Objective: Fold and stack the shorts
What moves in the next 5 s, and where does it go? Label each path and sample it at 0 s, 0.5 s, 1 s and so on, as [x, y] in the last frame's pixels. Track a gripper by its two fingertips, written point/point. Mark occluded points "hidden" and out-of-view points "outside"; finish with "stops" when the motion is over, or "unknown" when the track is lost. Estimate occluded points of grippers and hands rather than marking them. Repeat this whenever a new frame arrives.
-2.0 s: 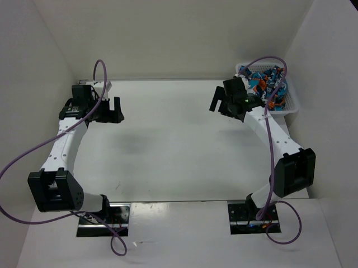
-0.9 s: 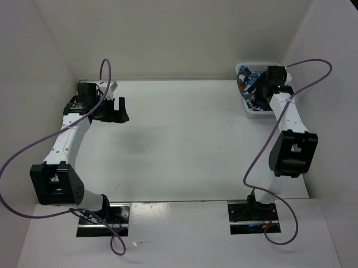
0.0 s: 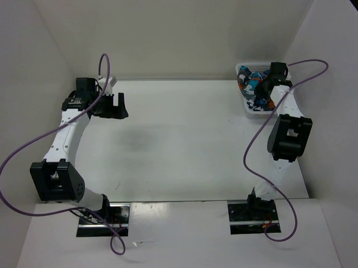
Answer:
patterned shorts: [262, 89] [256, 84] [201, 103] [173, 144] [173, 144] [174, 143] [171, 138] [163, 123] [166, 128] stops
robot's left gripper: [111, 113]/[128, 115] [111, 108]/[127, 110] [103, 85]/[121, 88] [105, 87]/[123, 90] [129, 127]/[143, 130] [142, 131]/[154, 135] [147, 126]/[147, 126] [134, 102]/[134, 102] [129, 102]/[138, 104] [123, 118]/[136, 121] [137, 151]/[149, 155]
robot's right gripper: [255, 93]/[255, 94] [250, 59]/[250, 59] [211, 40]/[211, 40] [190, 95]/[201, 98] [173, 144]/[190, 144] [169, 163]/[177, 162] [179, 150]/[179, 150] [197, 109]/[197, 109] [206, 85]/[217, 90] [206, 117]/[210, 118] [192, 143]/[205, 146]

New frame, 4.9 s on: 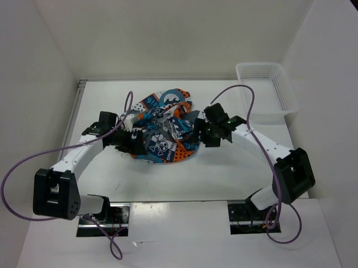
patterned shorts: [166, 127] [166, 127] [167, 121] [163, 105] [171, 124] [173, 130] [174, 128] [175, 126] [175, 125] [175, 120] [175, 119]
robot's left gripper: [134, 149]/[146, 153] [146, 154]/[148, 155] [140, 125]/[140, 125] [121, 107]/[121, 107] [126, 119]/[133, 119] [124, 155]/[136, 156] [134, 153]/[134, 153] [132, 137]/[132, 137] [133, 133]/[133, 133] [138, 121]/[138, 121] [126, 118]/[136, 120]
robot's right gripper: [191, 143]/[205, 145] [197, 136]/[202, 137] [203, 118]/[203, 118] [219, 102]/[219, 102] [214, 128]/[218, 129] [217, 146]/[225, 153] [221, 148]/[227, 155] [223, 148]/[226, 153] [224, 152]/[228, 157] [225, 147]/[225, 147] [225, 146]/[225, 146]

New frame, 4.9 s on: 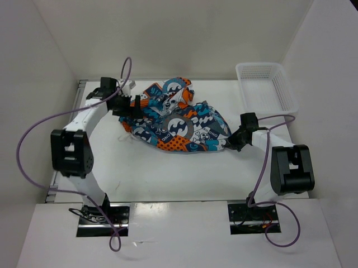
patterned shorts: [175, 119] [175, 119] [175, 119] [175, 119] [178, 115] [174, 123] [167, 134] [167, 135] [166, 135] [163, 123] [158, 105]
robot's left gripper: [128, 116]/[142, 117] [134, 151]/[137, 151] [141, 143]/[148, 145] [142, 134]/[153, 138] [150, 135]/[150, 135] [136, 122]/[136, 122] [124, 154]/[133, 152] [123, 173]/[132, 172] [129, 167]/[137, 167] [133, 164]/[133, 164] [128, 137]/[128, 137]
robot's right gripper: [225, 146]/[225, 146] [225, 146]/[225, 146] [226, 145]/[226, 145] [226, 144]/[226, 144] [226, 144]/[226, 144] [224, 130]/[224, 130] [221, 152]/[225, 156] [223, 145]/[232, 154] [219, 155]/[227, 164] [220, 158]/[223, 162] [223, 137]/[223, 137]

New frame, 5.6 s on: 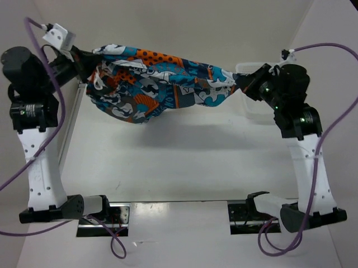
patterned shorts: [152, 83] [168, 110] [174, 142] [169, 146] [167, 147] [167, 147] [167, 147] [167, 147] [168, 146] [164, 141] [166, 123]
robot's left gripper: [102, 55]/[102, 55] [96, 62]/[96, 62] [122, 100]/[122, 100] [124, 114]/[129, 114] [125, 112]/[129, 112] [126, 100]/[137, 101] [127, 113]/[138, 116] [130, 110]/[140, 113] [142, 105]/[142, 105] [127, 95]/[127, 95] [122, 81]/[122, 81]
robot's right gripper: [238, 80]/[238, 80] [278, 93]/[278, 93] [238, 96]/[238, 96] [207, 102]/[207, 102] [208, 99]/[208, 99] [208, 99]/[208, 99] [208, 100]/[208, 100] [208, 100]/[208, 100] [209, 100]/[209, 100] [210, 99]/[210, 99] [216, 72]/[216, 72]

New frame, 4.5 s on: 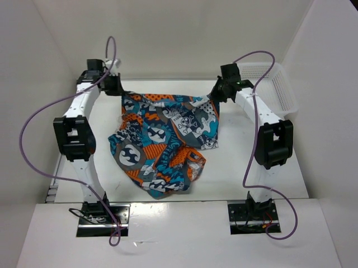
patterned shorts: [163, 140] [167, 121] [154, 77] [165, 88] [184, 119] [167, 128] [164, 124] [158, 133] [156, 146] [151, 154] [154, 161]
robot's left gripper: [125, 94]/[125, 94] [121, 79]/[121, 79] [99, 43]/[99, 43] [74, 38]/[74, 38] [100, 53]/[100, 53] [118, 87]/[118, 87] [115, 89]/[115, 89] [110, 95]/[110, 95] [105, 110]/[105, 110] [100, 117]/[100, 117] [84, 137]/[100, 132]
robot's right gripper: [211, 98]/[211, 98] [217, 69]/[217, 69] [231, 64]/[231, 64] [273, 50]/[273, 50] [264, 39]/[264, 39] [211, 71]/[211, 71] [206, 76]/[206, 76] [186, 115]/[186, 115] [191, 149]/[191, 149] [182, 168]/[182, 168] [170, 205]/[182, 192]

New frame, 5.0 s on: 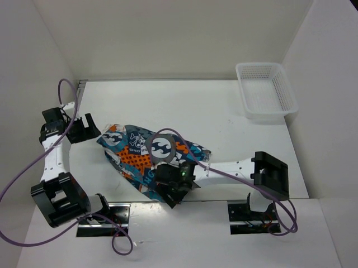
patterned shorts: [154, 161] [154, 162] [154, 162] [149, 162] [154, 143] [156, 136] [156, 136] [156, 136] [156, 136] [155, 133] [153, 137]
robot's left gripper: [84, 137]/[100, 133] [92, 133]/[103, 131] [112, 149]/[121, 147] [109, 152]/[117, 150] [111, 147]/[119, 145] [103, 124]/[111, 123] [103, 151]/[117, 147] [97, 152]/[113, 147] [102, 157]/[113, 154] [105, 138]/[105, 138] [101, 139]/[103, 138]
robot's right gripper: [170, 205]/[181, 193] [183, 161]/[197, 161] [182, 174]/[196, 177] [184, 175]/[192, 177] [197, 131]/[197, 131] [206, 122]/[213, 126] [197, 147]/[204, 151] [196, 151]/[201, 154] [199, 152]/[199, 152] [199, 141]/[199, 141] [190, 160]/[190, 160]

